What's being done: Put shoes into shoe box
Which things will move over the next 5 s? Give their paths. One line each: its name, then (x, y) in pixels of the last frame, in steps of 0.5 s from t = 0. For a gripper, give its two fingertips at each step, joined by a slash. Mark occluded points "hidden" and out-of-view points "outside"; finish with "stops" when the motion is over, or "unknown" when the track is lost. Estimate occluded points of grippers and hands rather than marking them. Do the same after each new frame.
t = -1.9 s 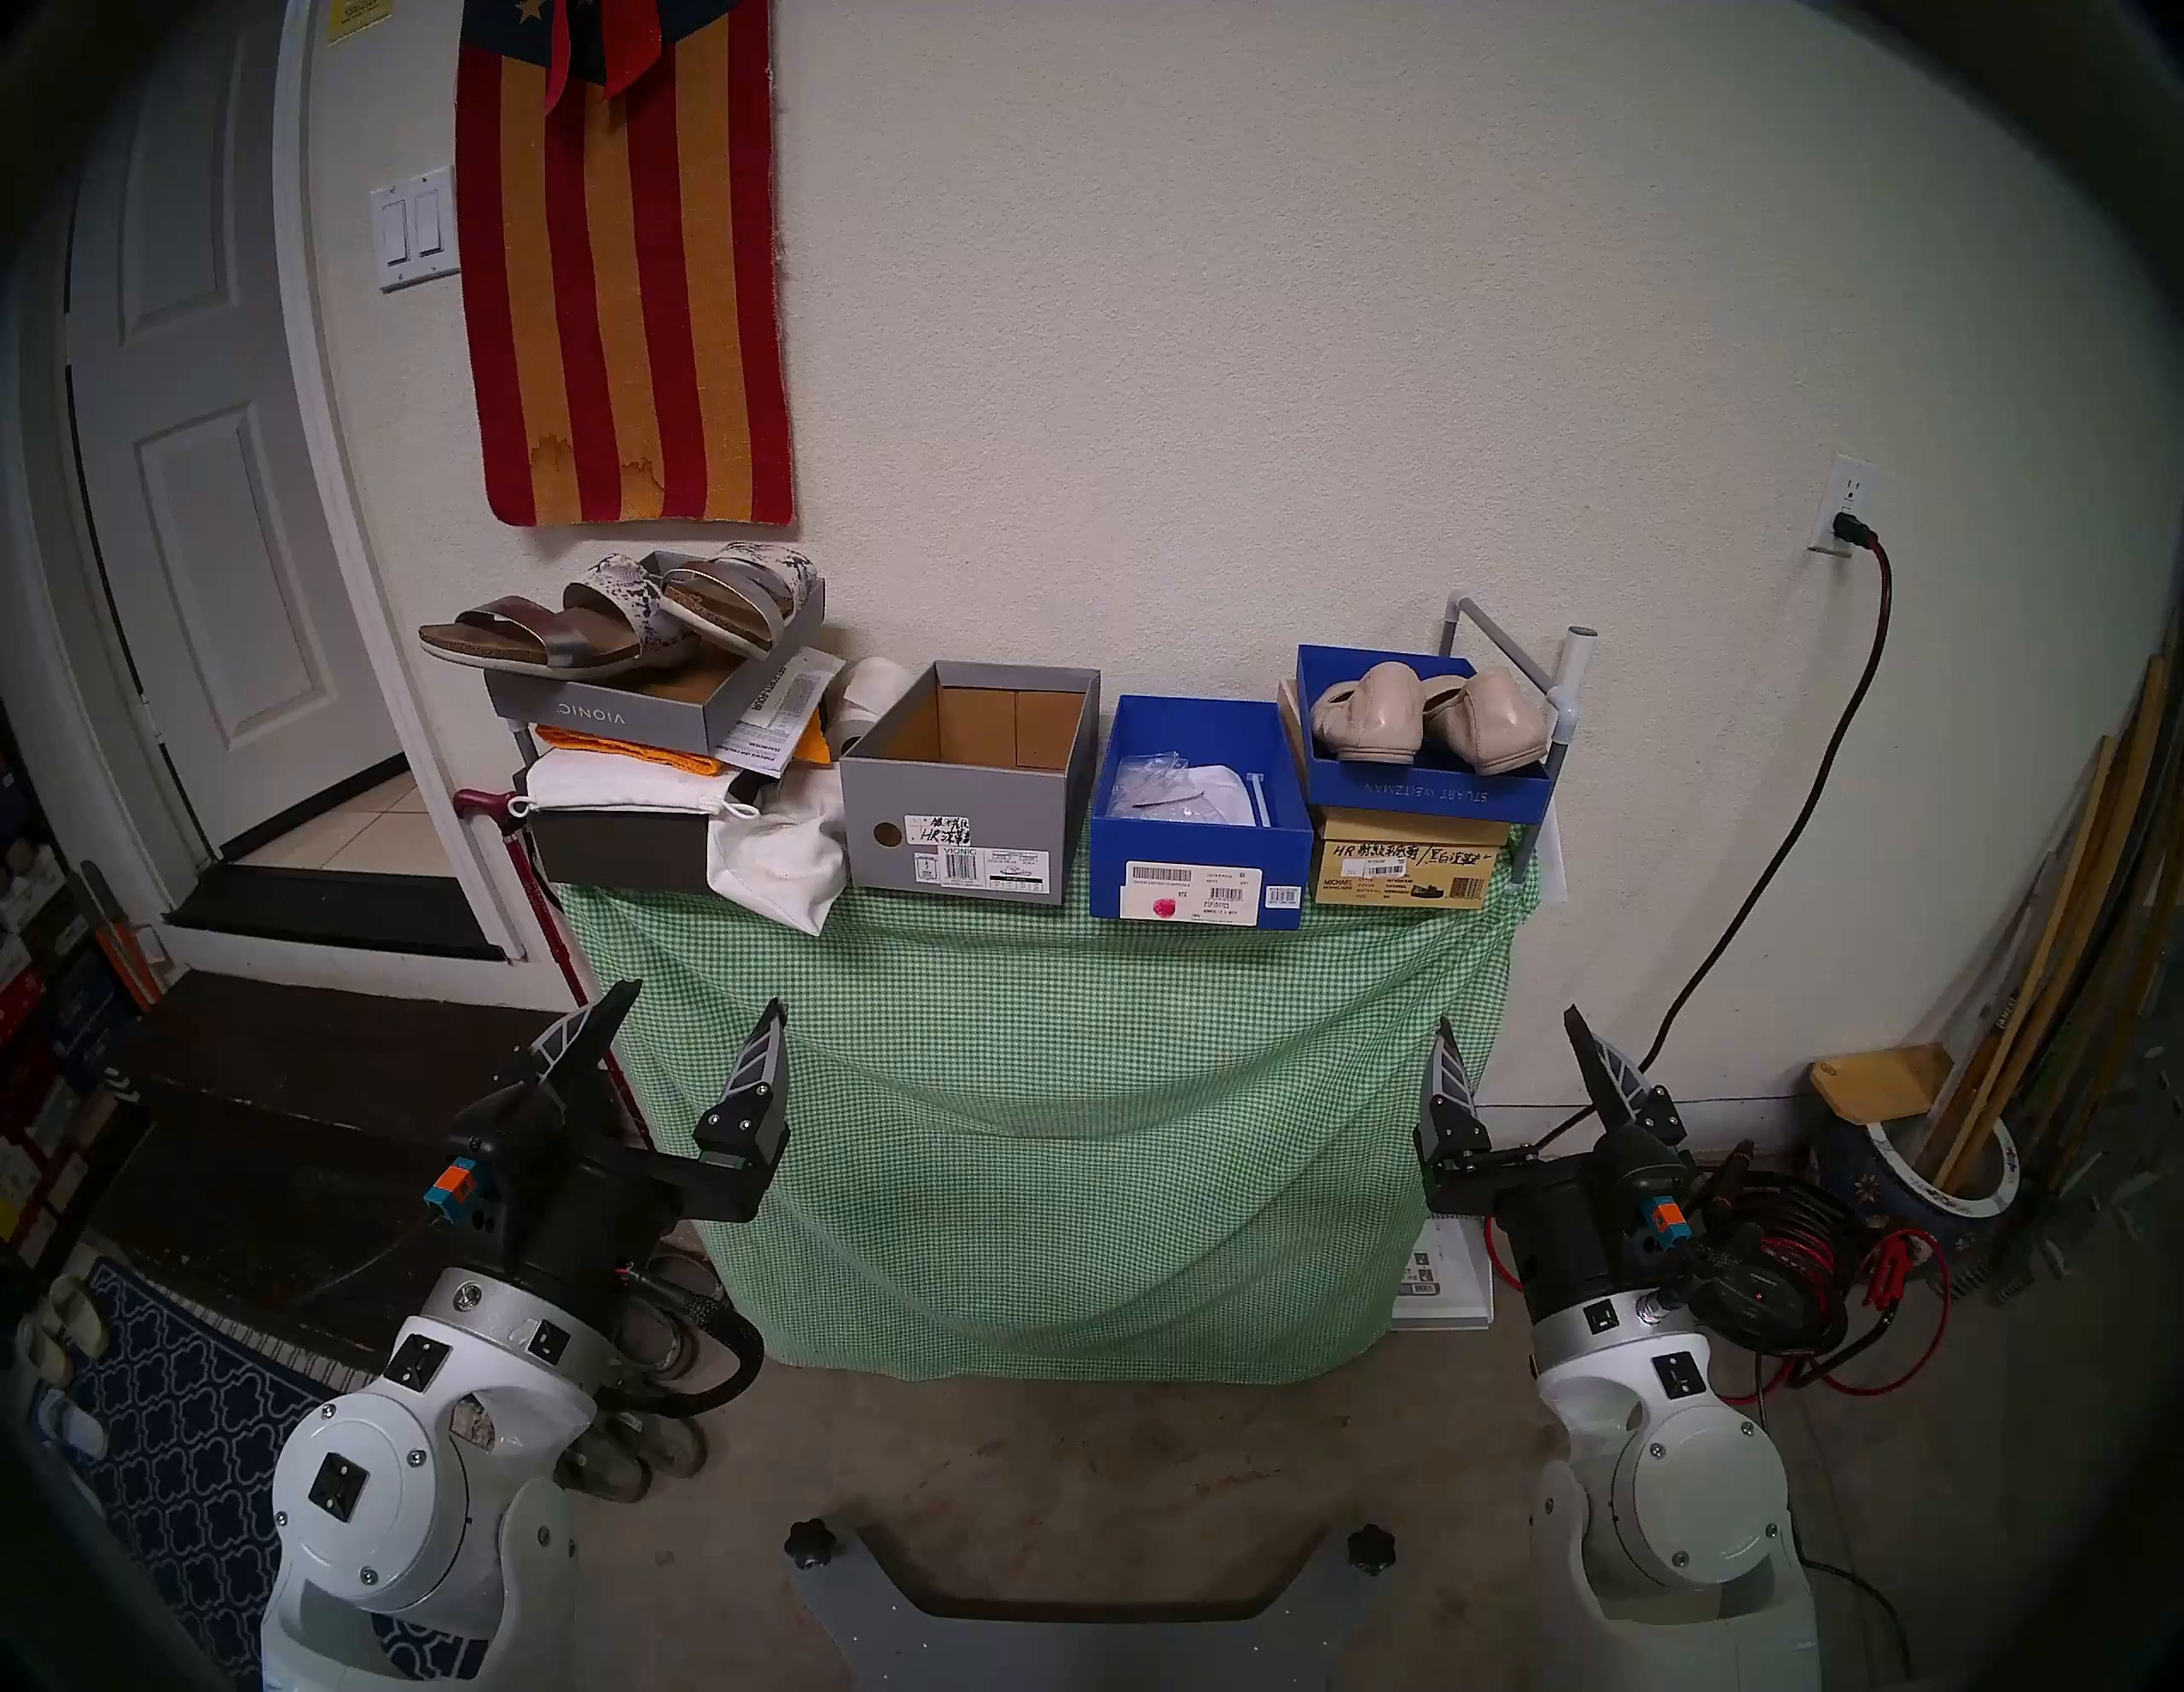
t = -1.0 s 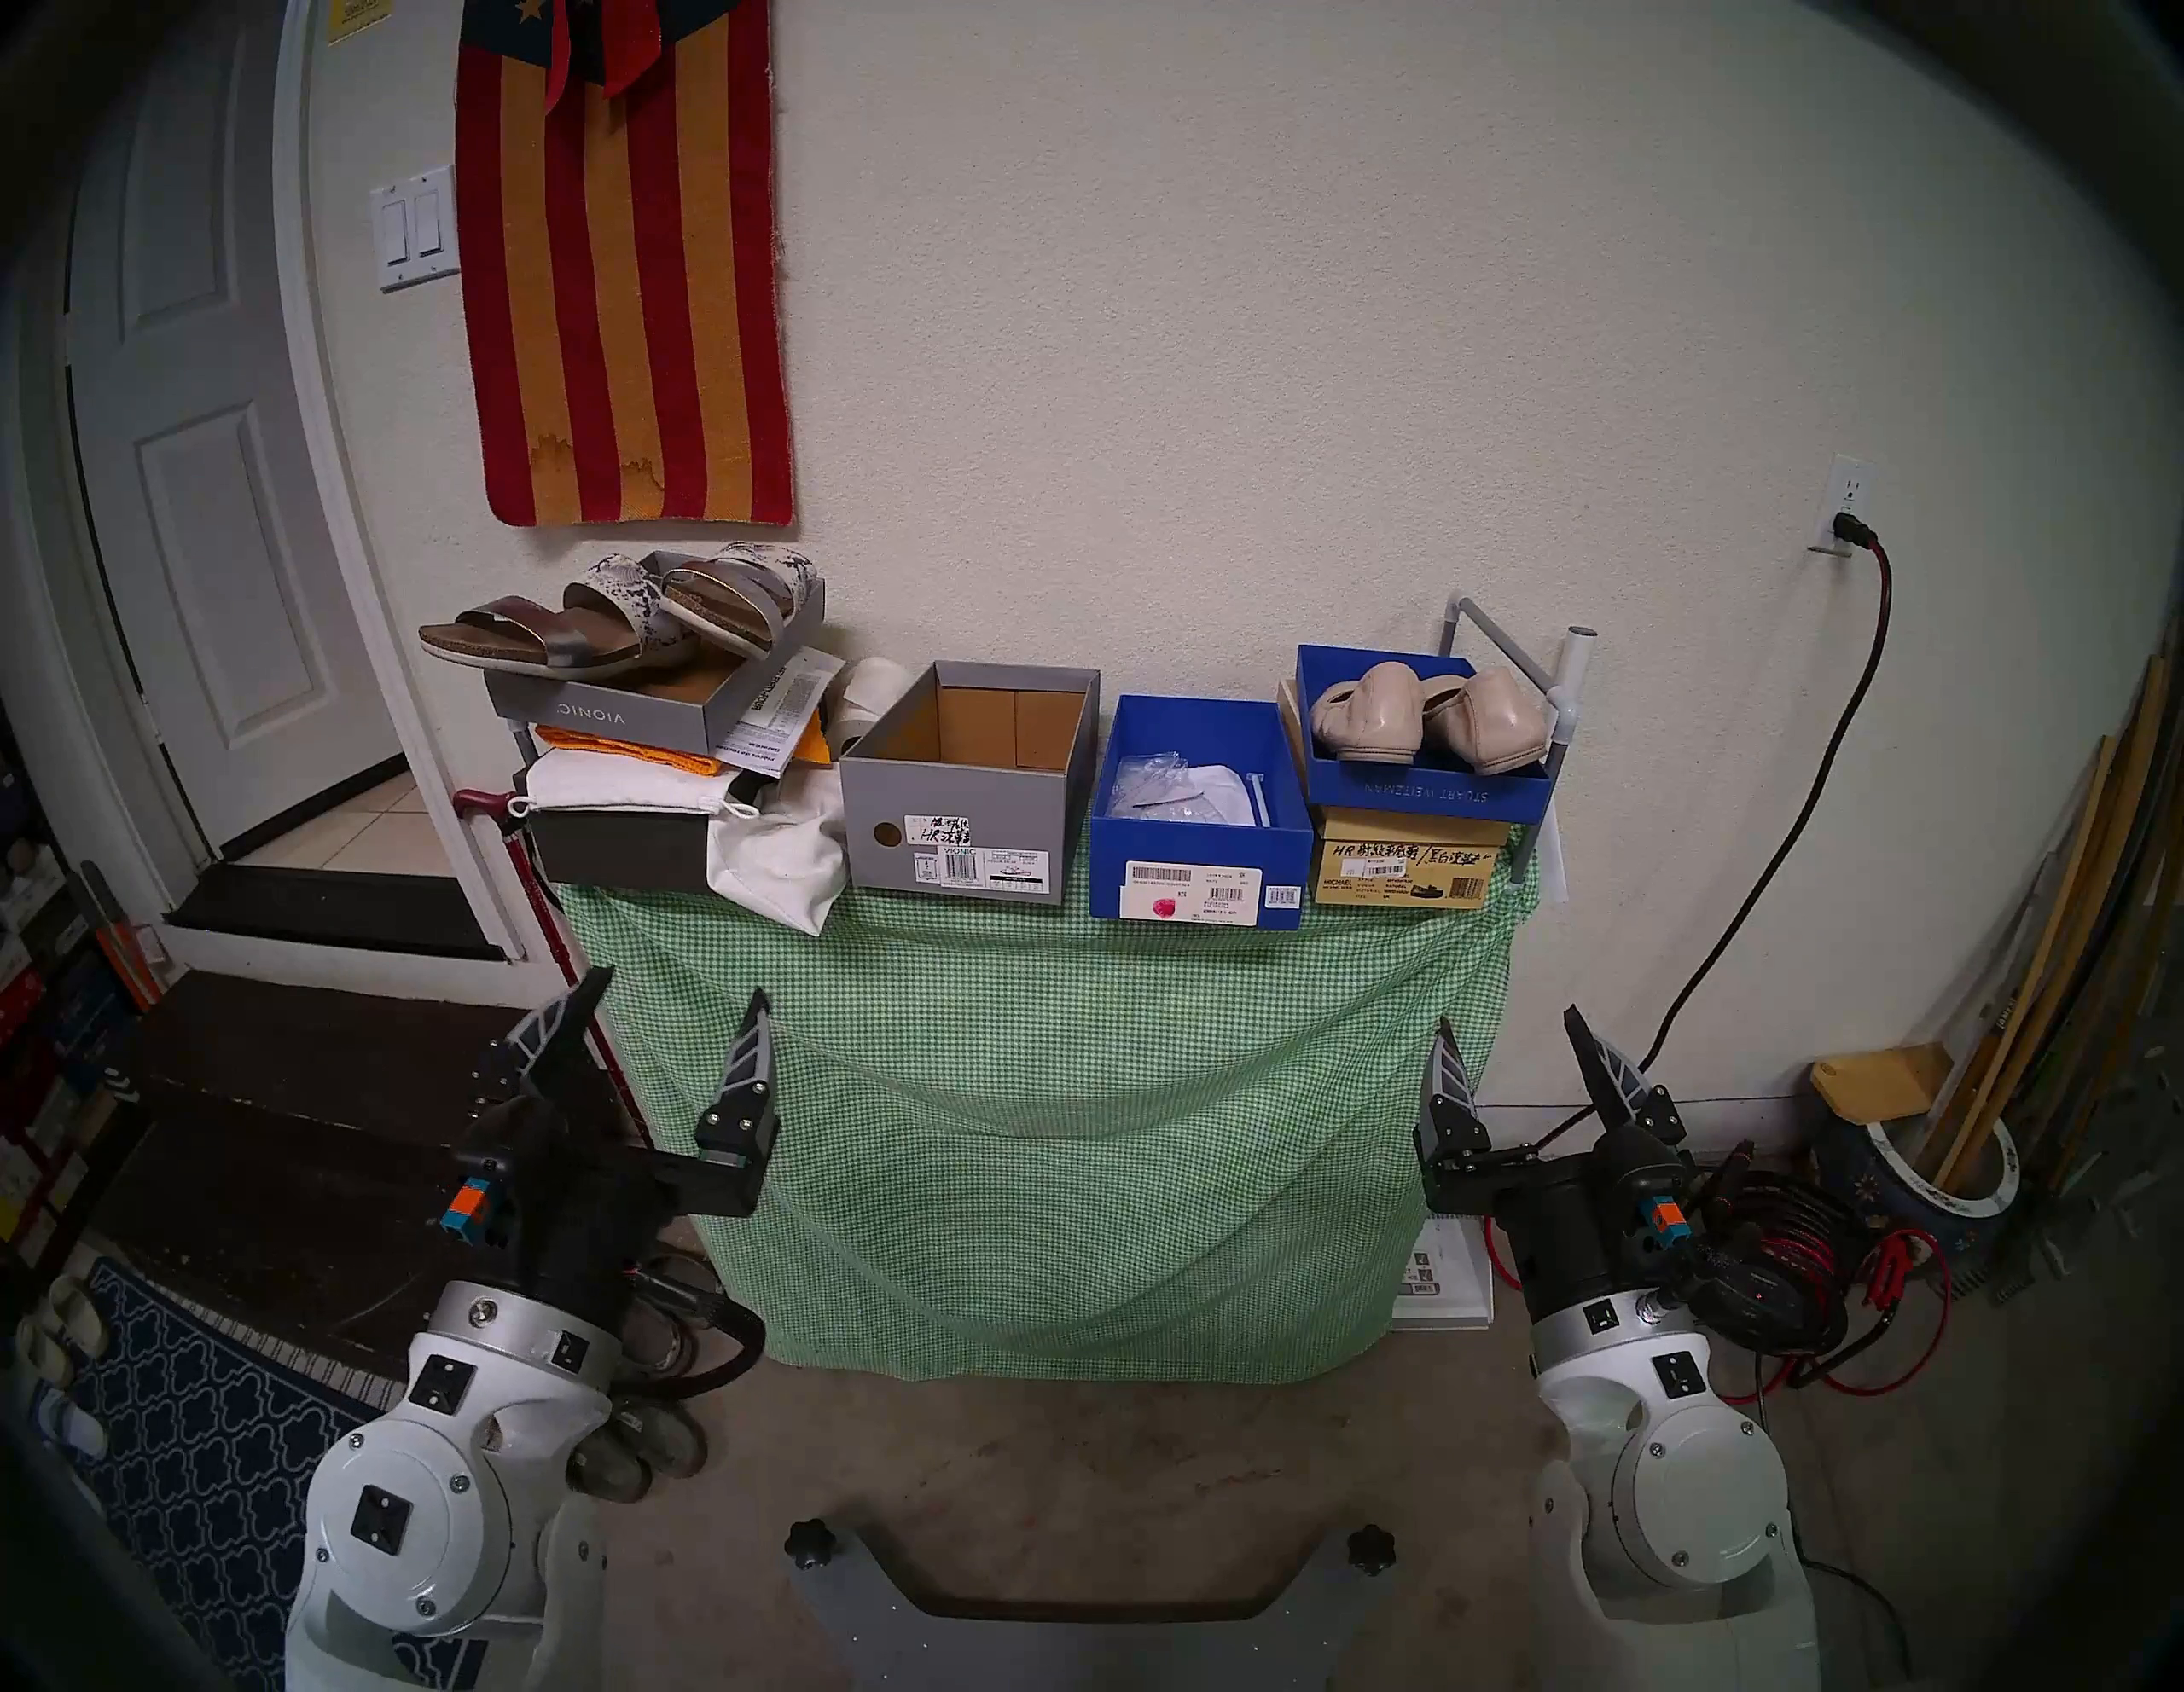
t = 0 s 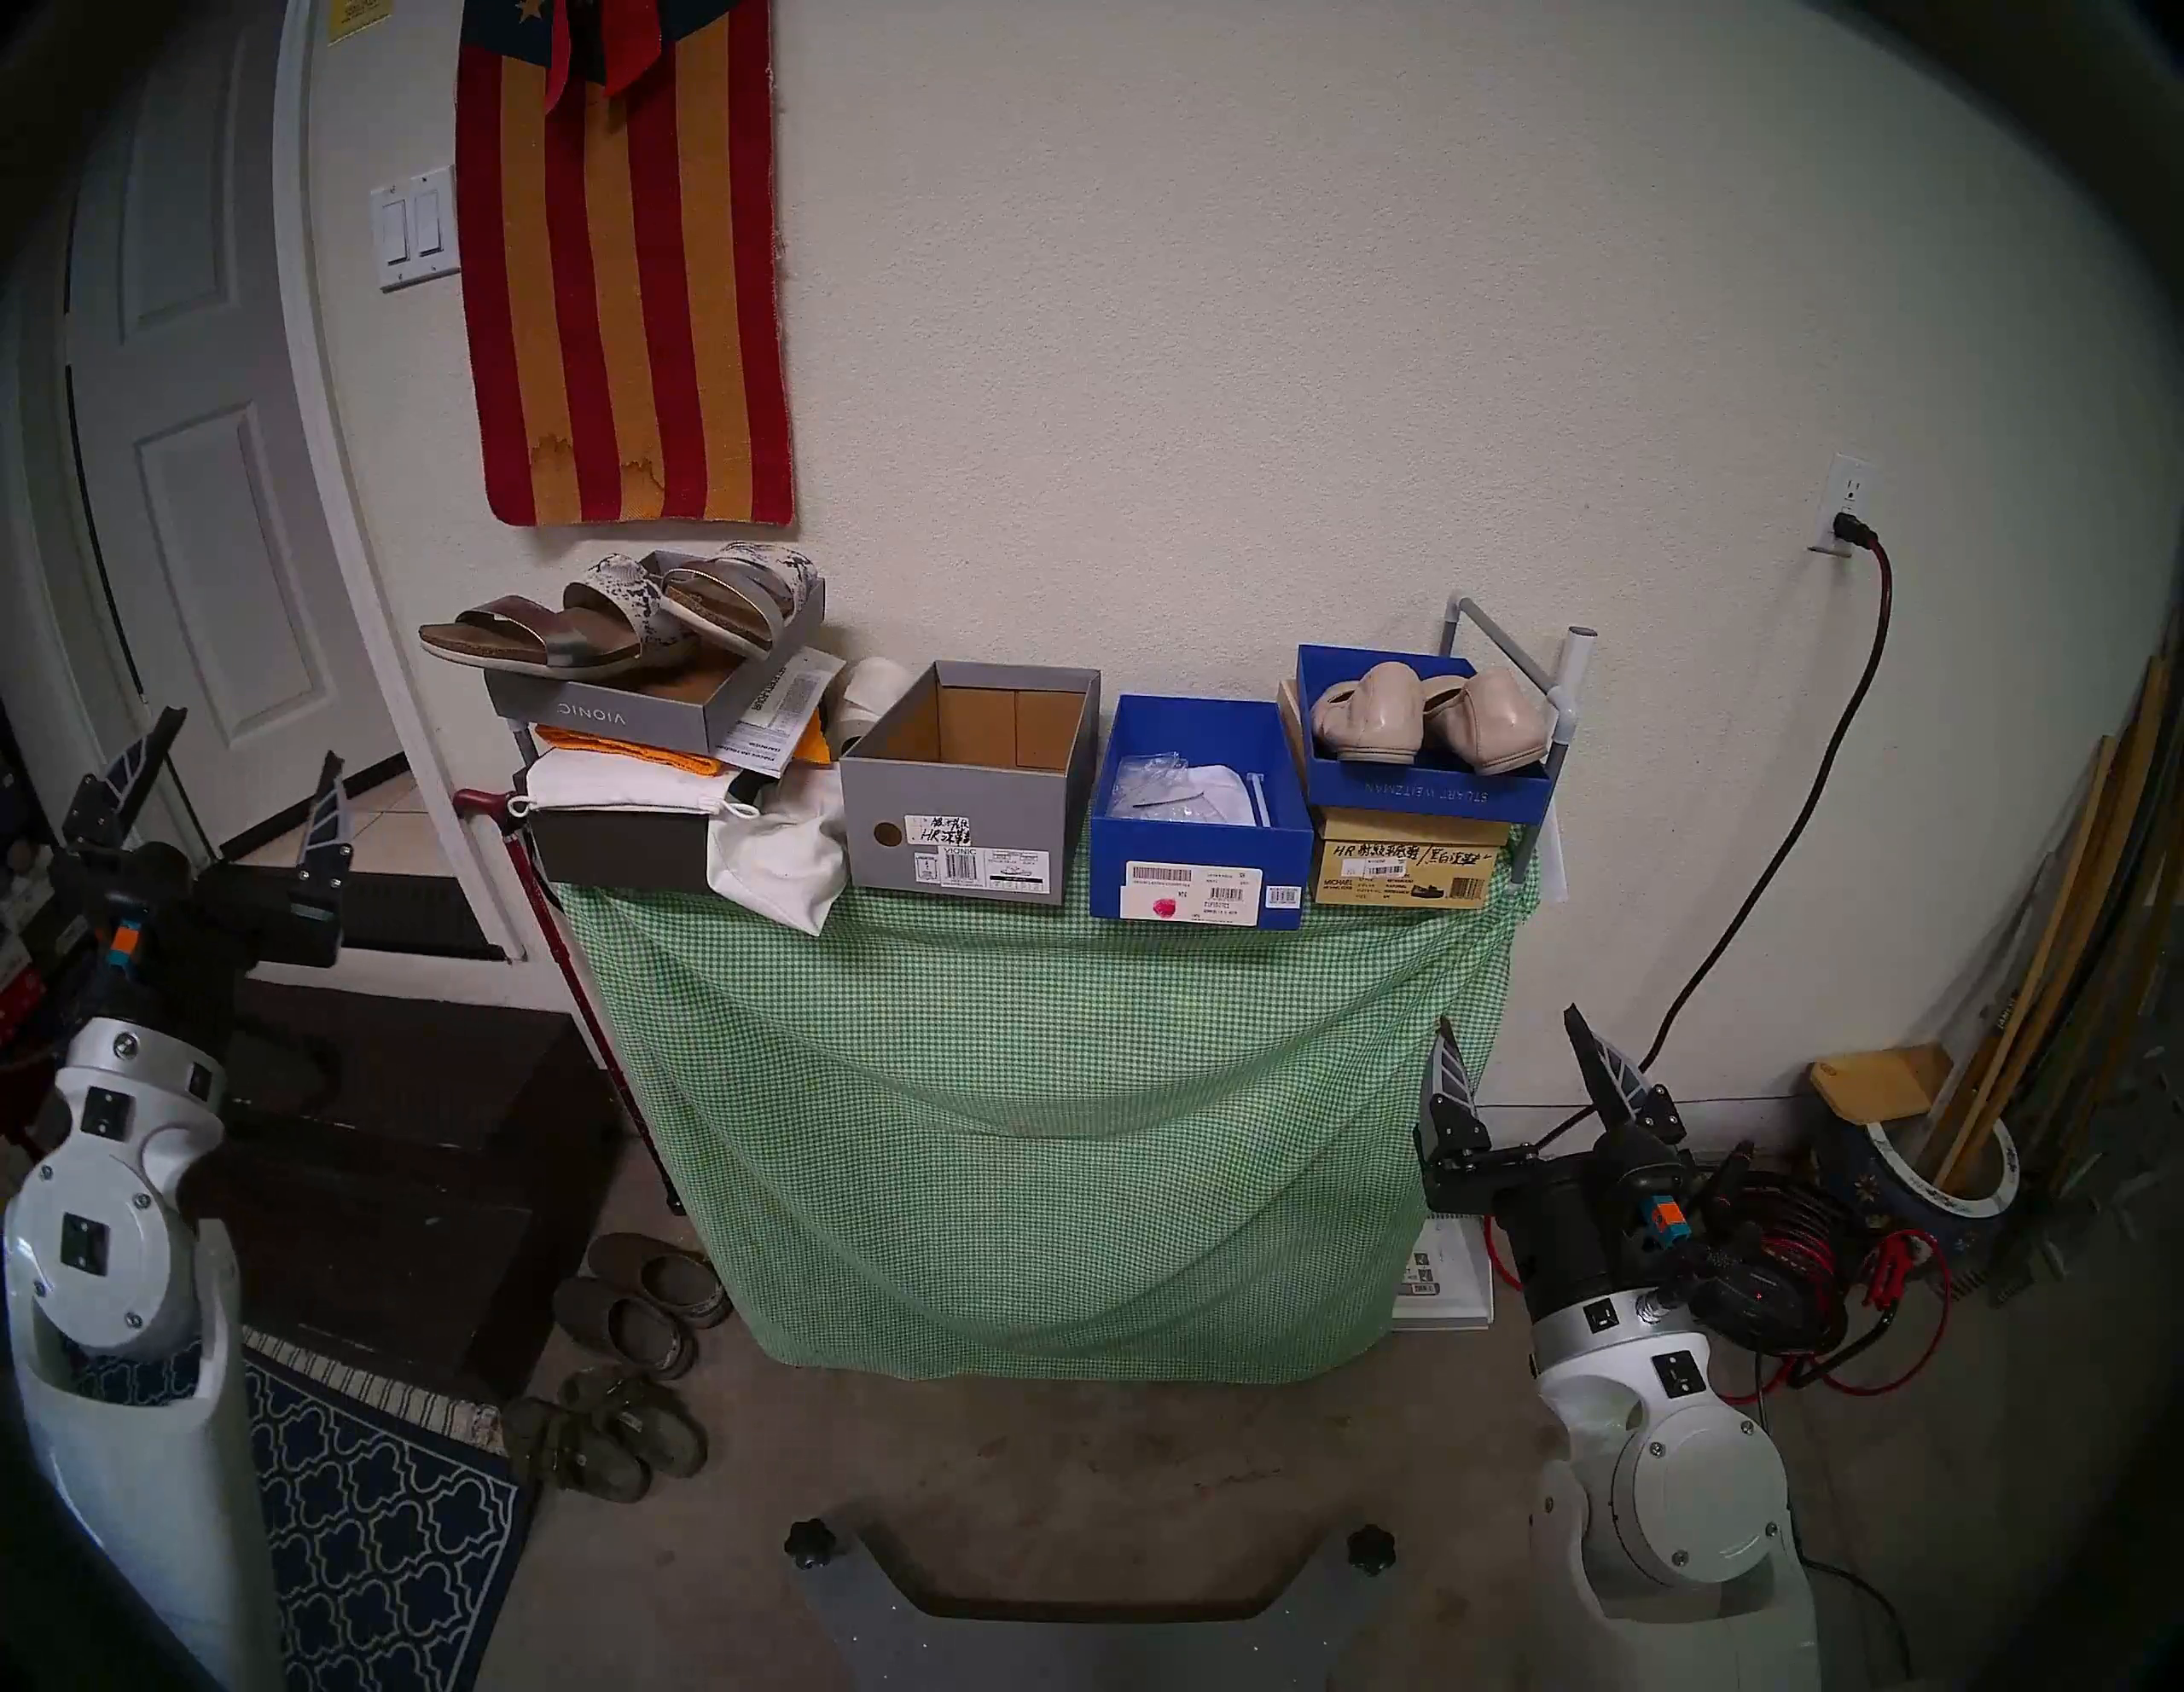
brown strappy sandal: (560, 628) (560, 628) (560, 628) (560, 628) (560, 628) (560, 628) (570, 624) (567, 618) (581, 460) (614, 338) (706, 447)
brown strappy sandal: (730, 600) (730, 600) (730, 600) (730, 600) (730, 600) (730, 600) (741, 600) (721, 597) (791, 657) (836, 696) (836, 696)
gray shoe box lid: (659, 662) (659, 662) (659, 662) (659, 662) (659, 662) (659, 662) (672, 658) (672, 655) (741, 680) (785, 696) (785, 696)
robot's left gripper: (205, 723)/(341, 759) (202, 681)/(306, 759) (324, 627)/(401, 742) (390, 604)/(440, 723) (418, 605)/(451, 721) (454, 563)/(488, 677) (450, 548)/(487, 657) (475, 631)/(483, 678) (462, 451)/(470, 472) (488, 347)/(498, 367) (599, 412)/(610, 428)

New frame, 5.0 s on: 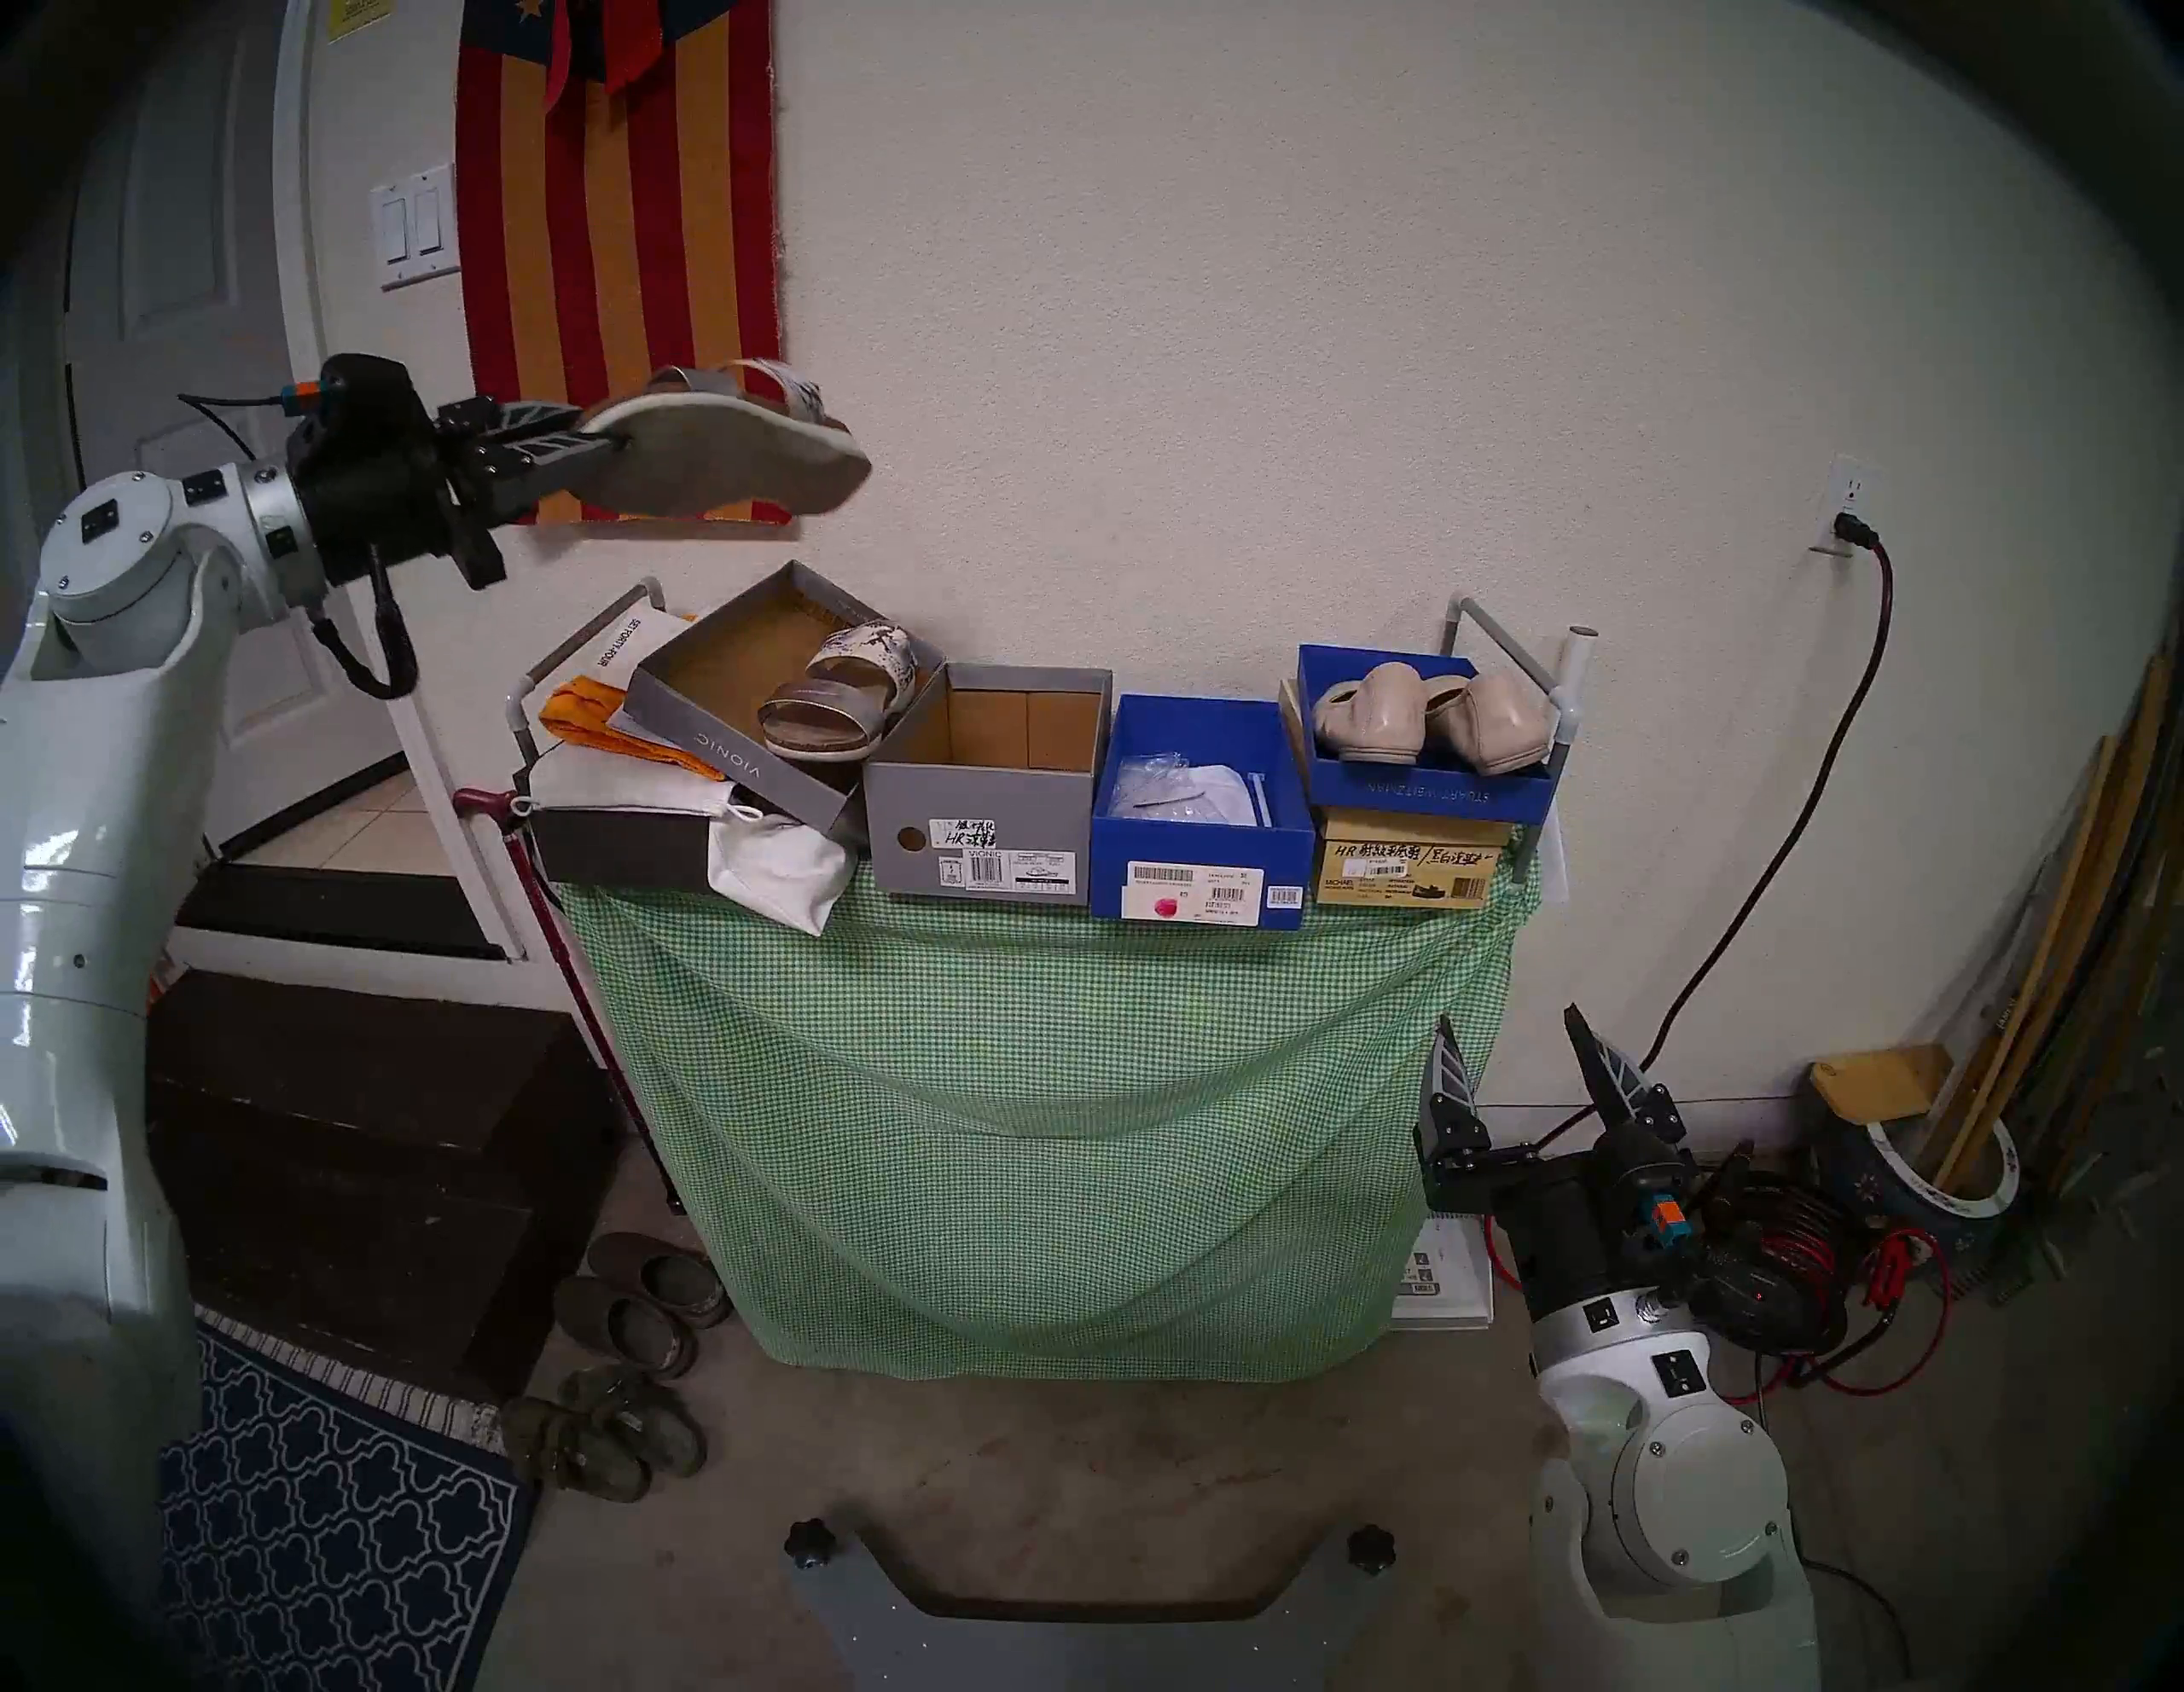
brown strappy sandal: (706, 447) (867, 594) (886, 630) (904, 664) (921, 693) (930, 661) (951, 657) (983, 628) (952, 662) (972, 679) (968, 693)
robot's left gripper: (599, 412)/(610, 428) (775, 548)/(786, 564) (808, 629)/(821, 647) (920, 648)/(929, 669) (908, 693)/(911, 712) (905, 663)/(905, 682) (929, 651)/(929, 669) (963, 619)/(963, 638) (925, 636)/(926, 654) (940, 654)/(941, 672) (934, 656)/(936, 673)
robot's right gripper: (1572, 1022)/(1448, 1026) (1572, 1022)/(1448, 1026) (1572, 1022)/(1448, 1026) (1572, 1022)/(1448, 1026) (1572, 1022)/(1448, 1026) (1572, 1022)/(1448, 1026) (1572, 1022)/(1448, 1026) (1574, 1022)/(1450, 1026) (1615, 1020)/(1492, 1018) (1624, 1008)/(1498, 1006) (1632, 1013)/(1506, 1010)

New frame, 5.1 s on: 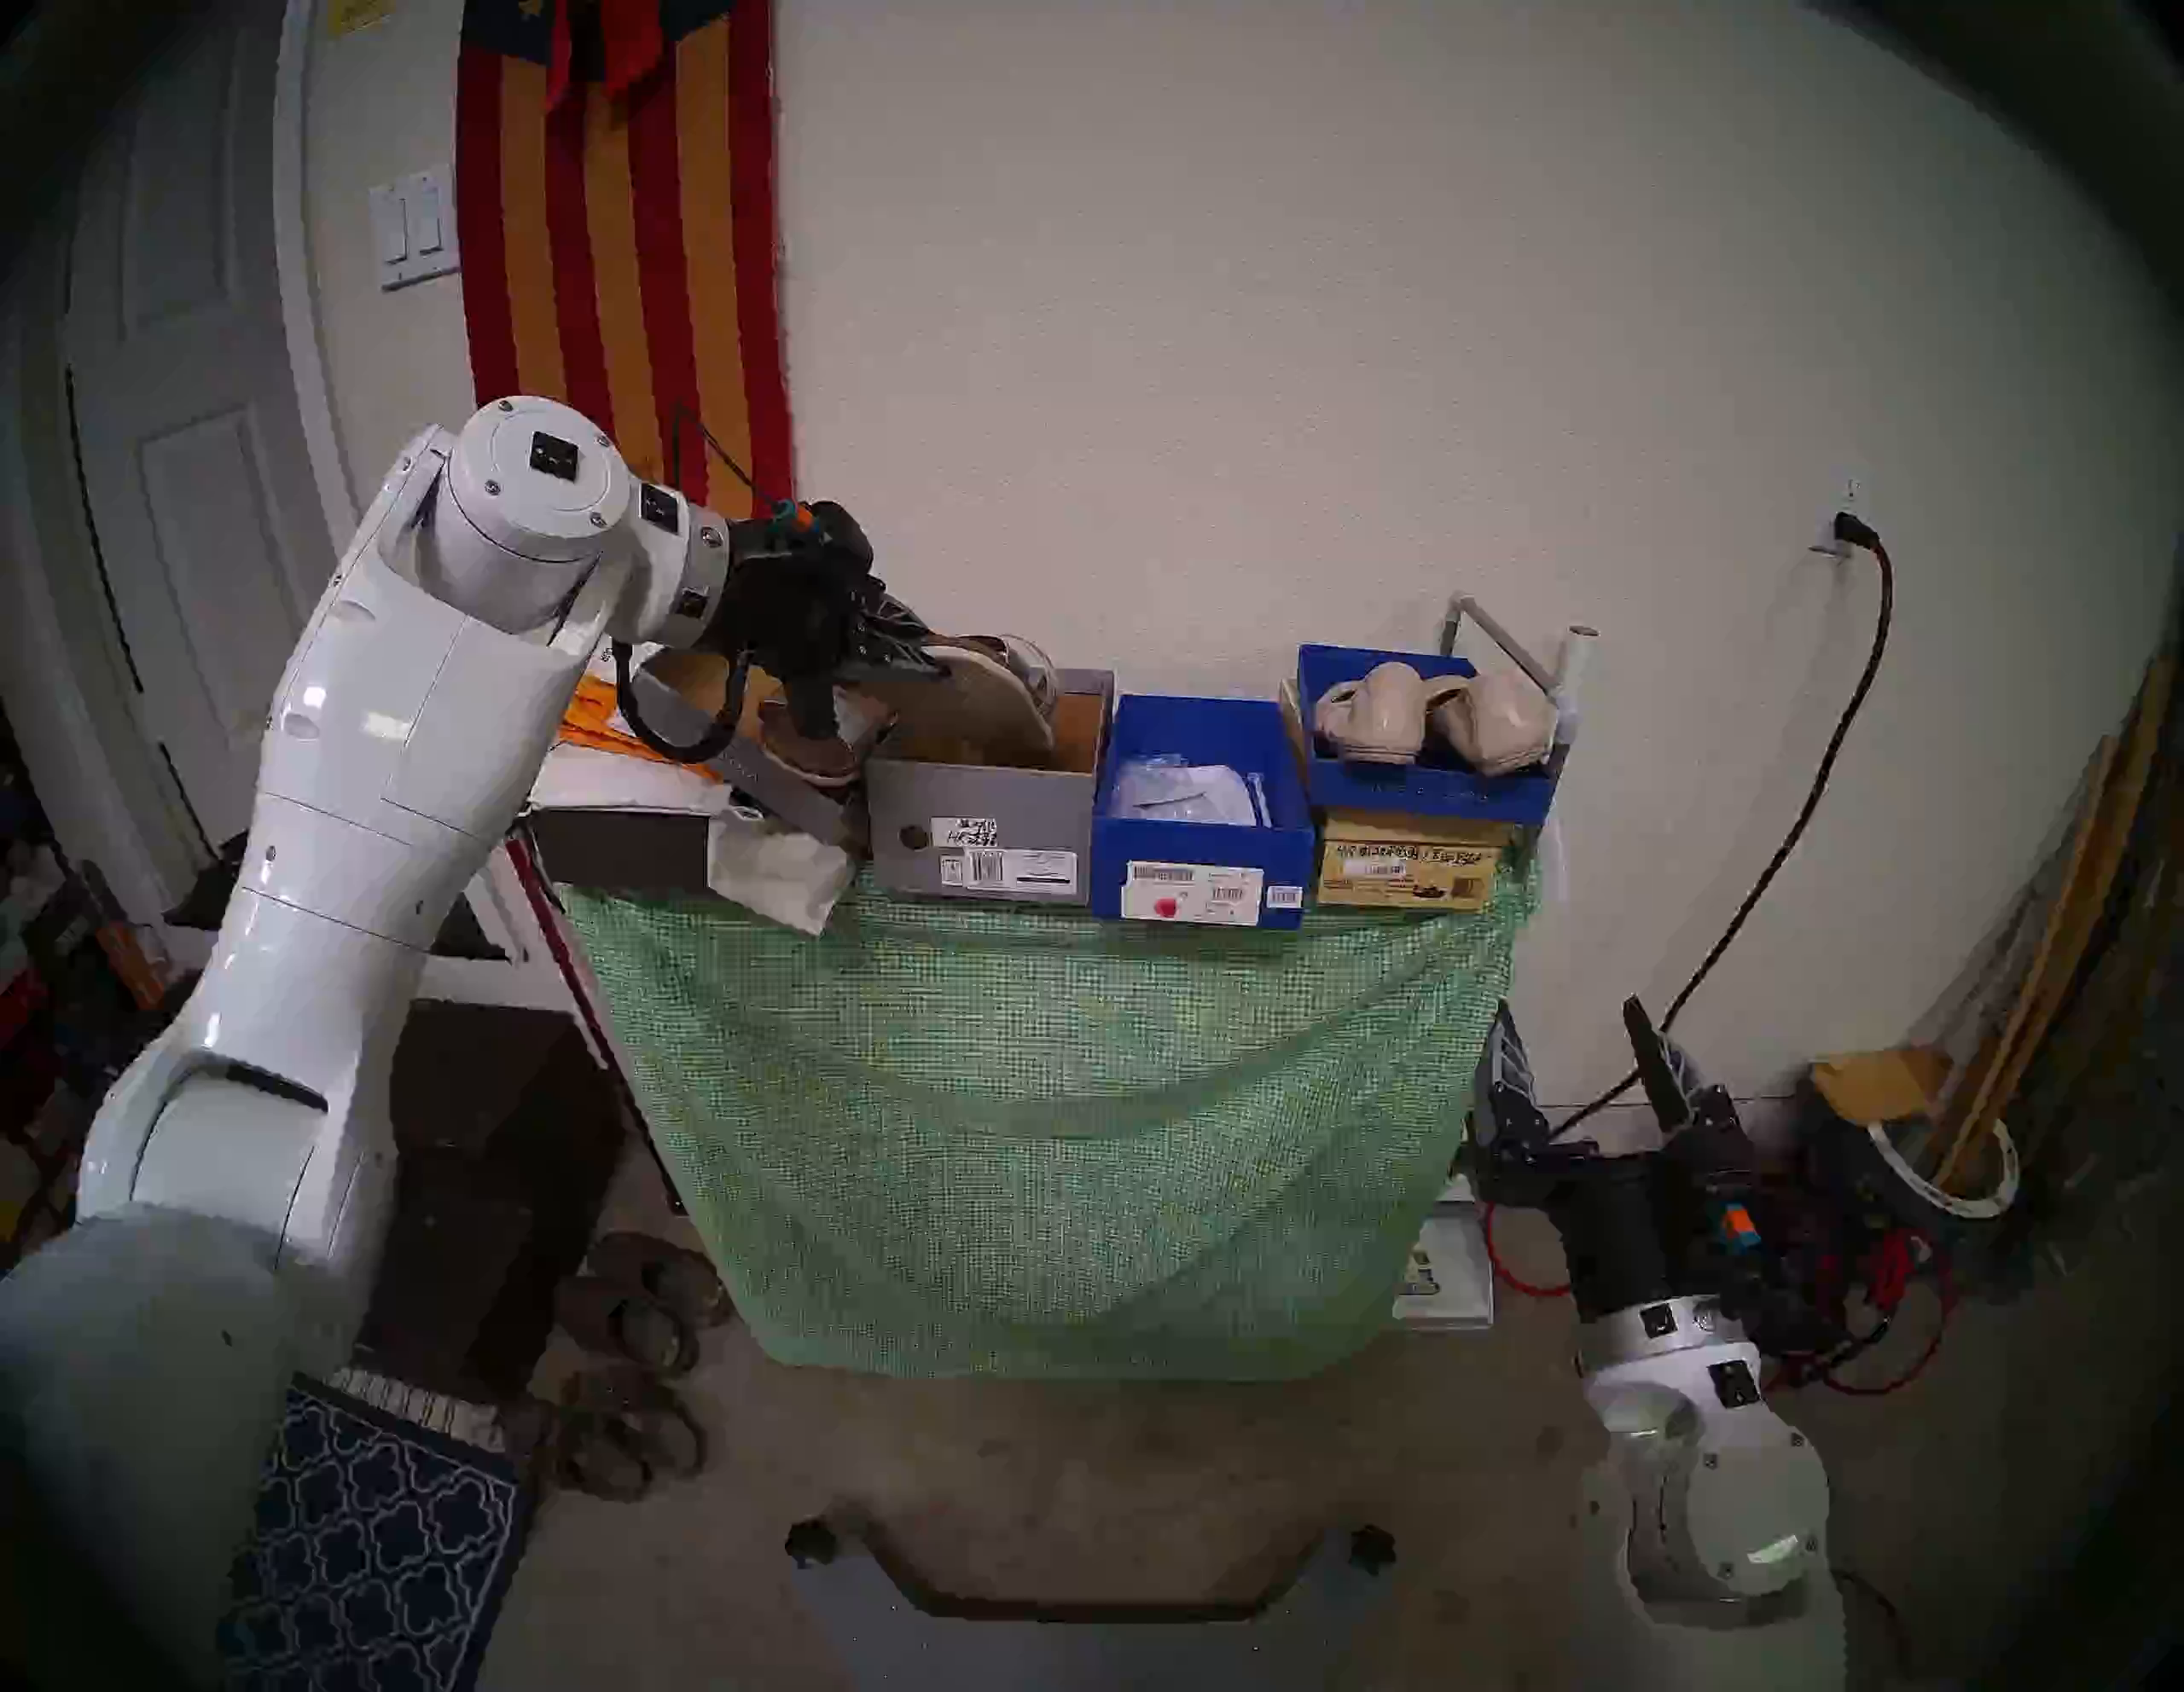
brown strappy sandal: (966, 696) (996, 634) (1001, 637) (998, 644) (976, 667) (976, 669) (978, 707) (980, 741) stops
robot's left gripper: (939, 656)/(941, 673) (969, 605)/(973, 622) (972, 611)/(975, 629) (970, 603)/(974, 621) (958, 642)/(961, 658) (971, 660)/(971, 676) (981, 628)/(975, 707) (951, 565)/(939, 661) (914, 501)/(908, 596) (887, 579)/(861, 665) (858, 611)/(832, 692)

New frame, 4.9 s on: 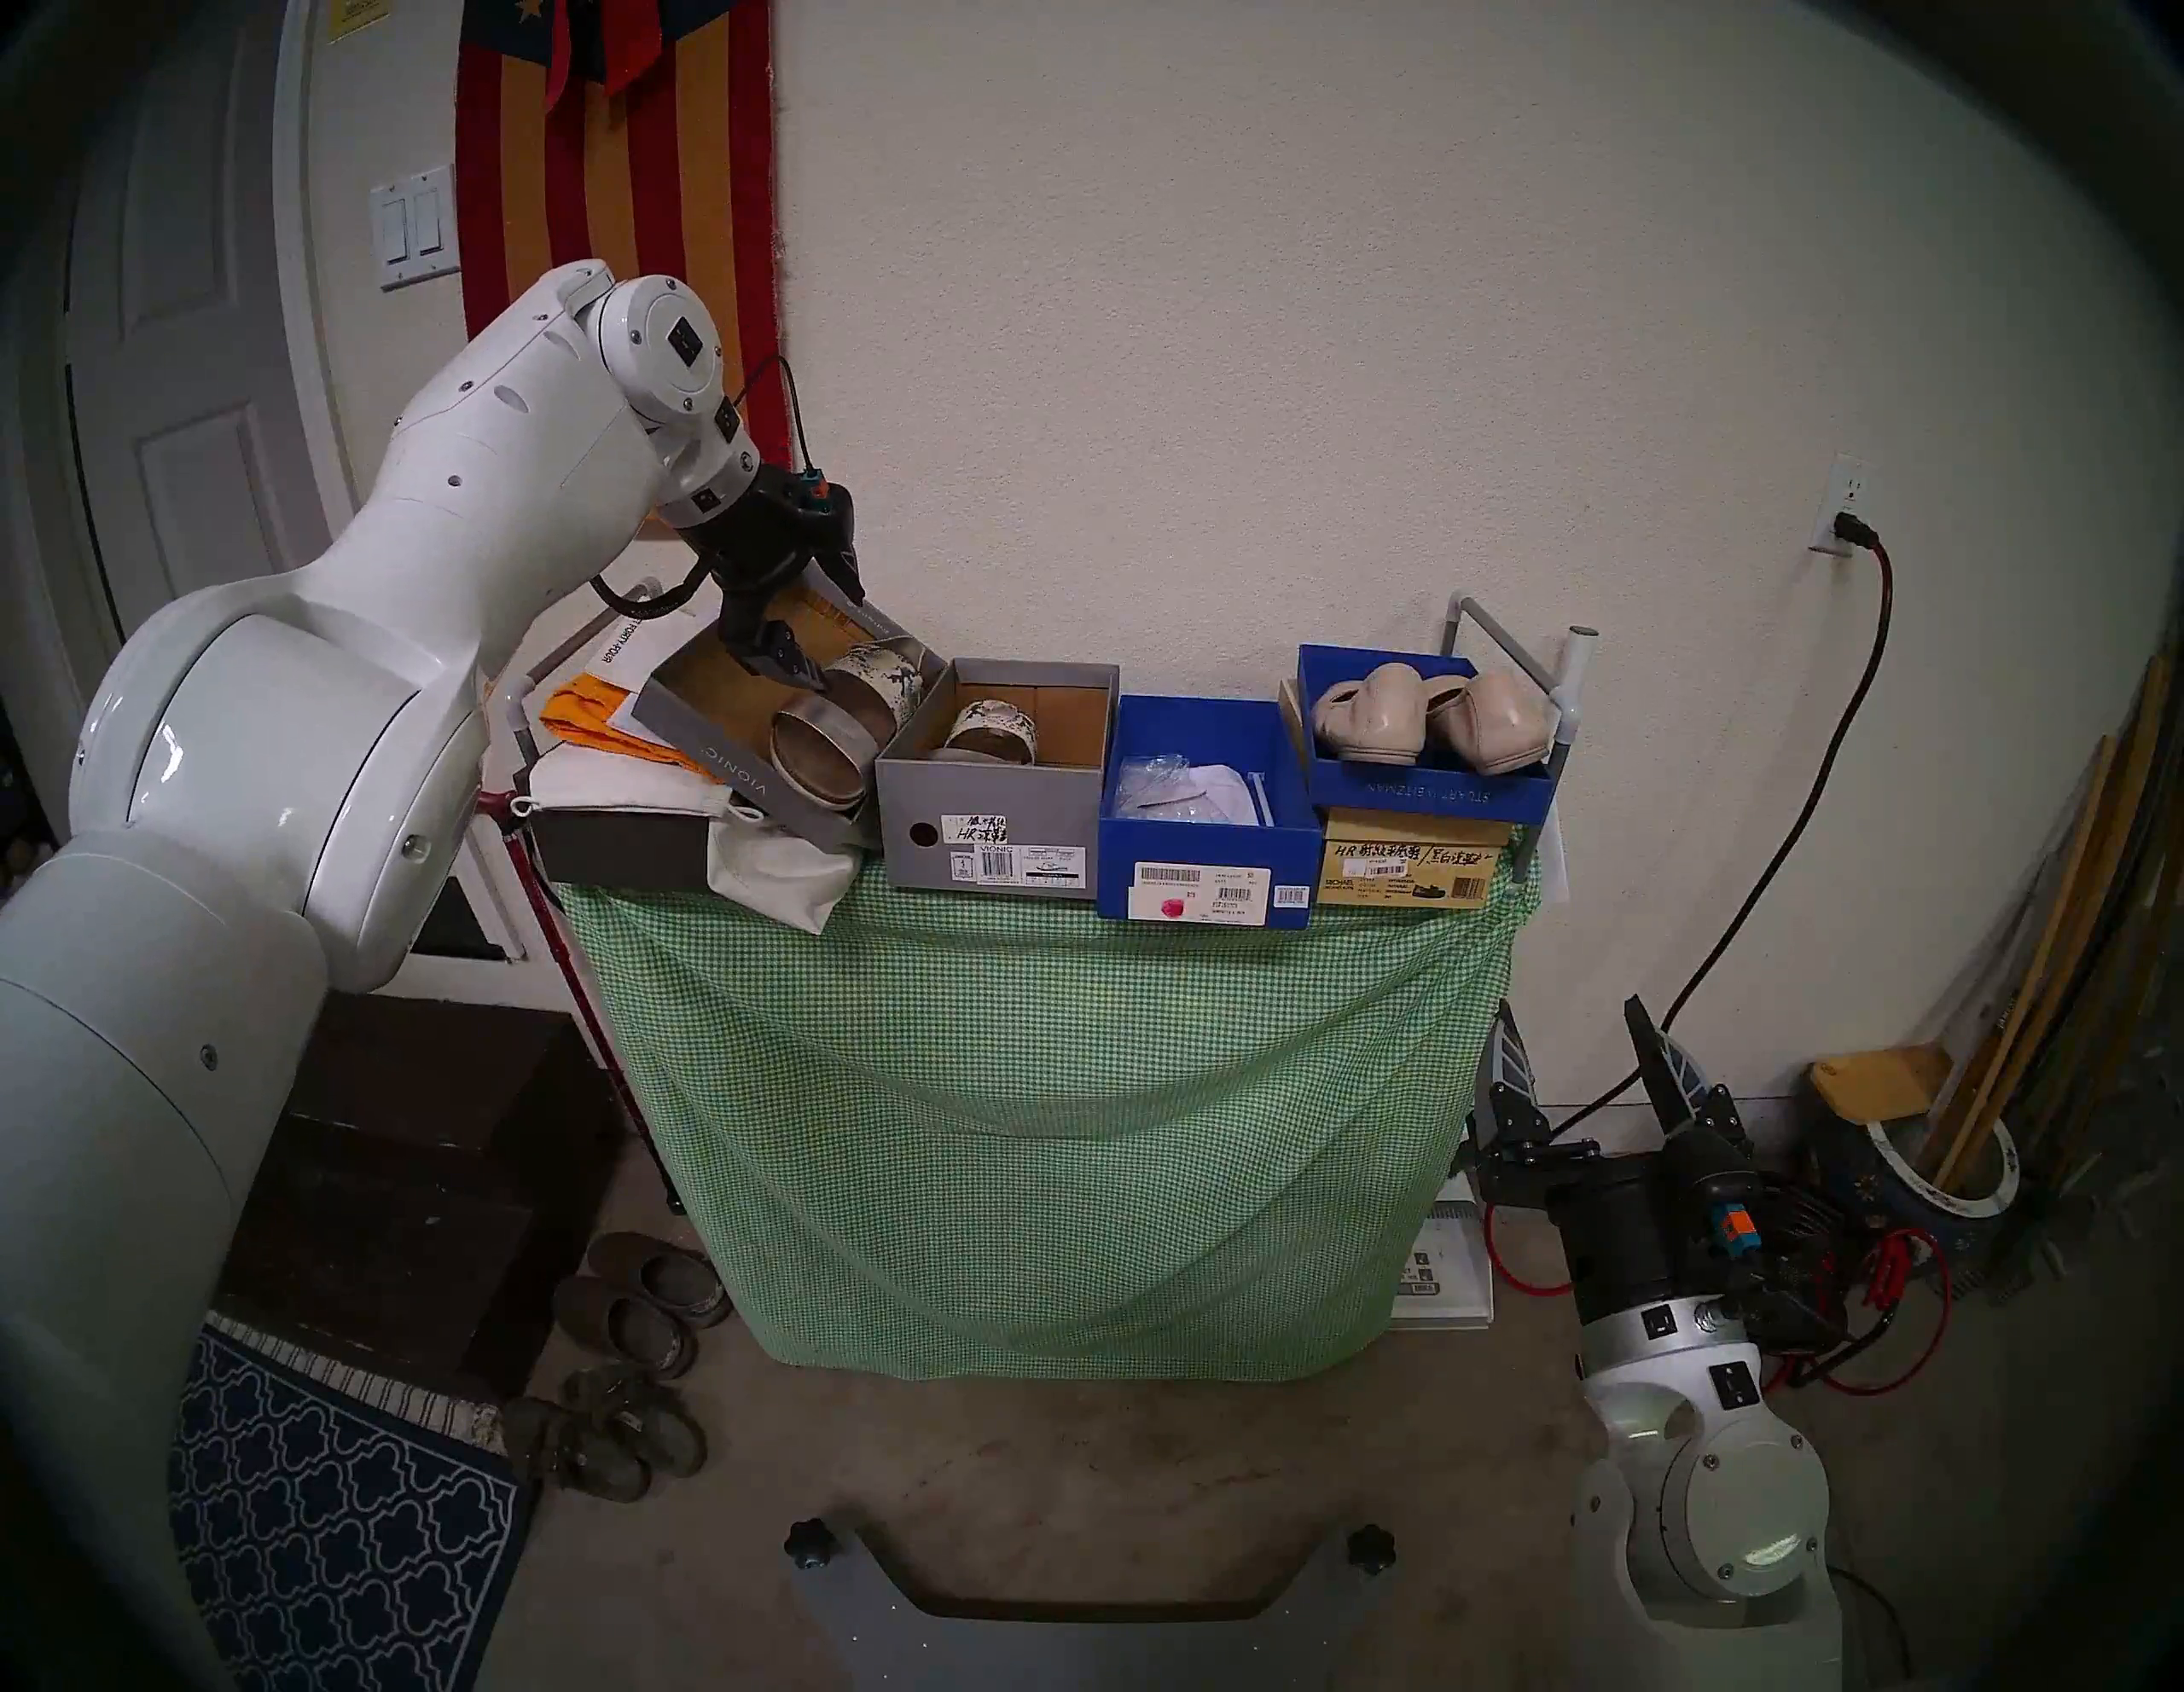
brown strappy sandal: (846, 723) (846, 727) (843, 730) (860, 662) (897, 620) (969, 613) (1008, 660) (1038, 677) (1051, 697) (1056, 710) (1058, 718)
robot's left gripper: (855, 603)/(827, 685) (895, 636)/(874, 717) (882, 688)/(881, 692) (876, 611)/(876, 615) (906, 566)/(906, 569) (985, 552)/(985, 556) (1031, 601)/(1032, 605) (1058, 616)/(1059, 619) (1080, 644)/(1081, 648) (1057, 657)/(1057, 660) (1053, 675)/(1053, 678)

